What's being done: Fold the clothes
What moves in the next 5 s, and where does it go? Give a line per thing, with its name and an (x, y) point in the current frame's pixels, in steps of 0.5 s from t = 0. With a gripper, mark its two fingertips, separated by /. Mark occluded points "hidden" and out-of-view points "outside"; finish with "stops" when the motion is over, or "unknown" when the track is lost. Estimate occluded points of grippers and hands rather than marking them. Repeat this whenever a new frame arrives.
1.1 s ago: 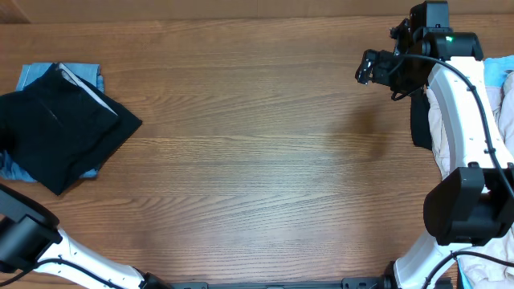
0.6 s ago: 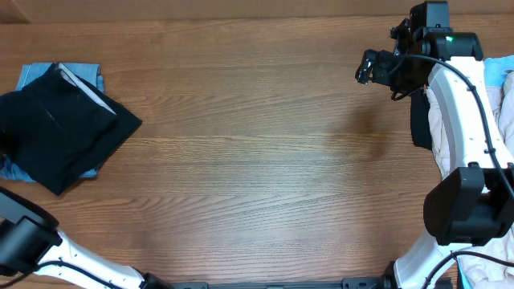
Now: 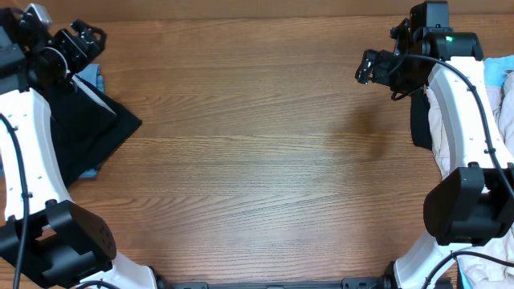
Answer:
robot's left gripper: (77, 61)/(102, 35) (79, 66)/(105, 39) (79, 66)/(105, 39) (79, 67)/(105, 39) (79, 67)/(105, 40) (79, 67)/(105, 40) (79, 67)/(105, 40) (79, 67)/(105, 40) (79, 67)/(105, 40) (79, 67)/(105, 40) (82, 45)/(121, 22)
robot's right gripper: (357, 77)/(394, 86) (357, 77)/(394, 86) (359, 69)/(398, 77) (428, 91)/(489, 90) (418, 207)/(476, 198) (390, 162)/(436, 151) (375, 157)/(415, 151) (368, 161)/(406, 159) stops

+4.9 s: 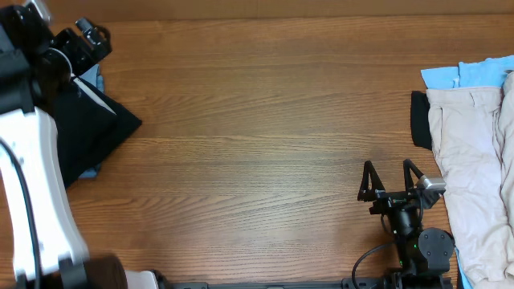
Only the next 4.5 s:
robot's left gripper: (76, 57)/(108, 30) (91, 51)/(141, 39) (133, 168)/(172, 156) (136, 168)/(173, 161) (132, 171)/(171, 165) (138, 168)/(182, 171) stops

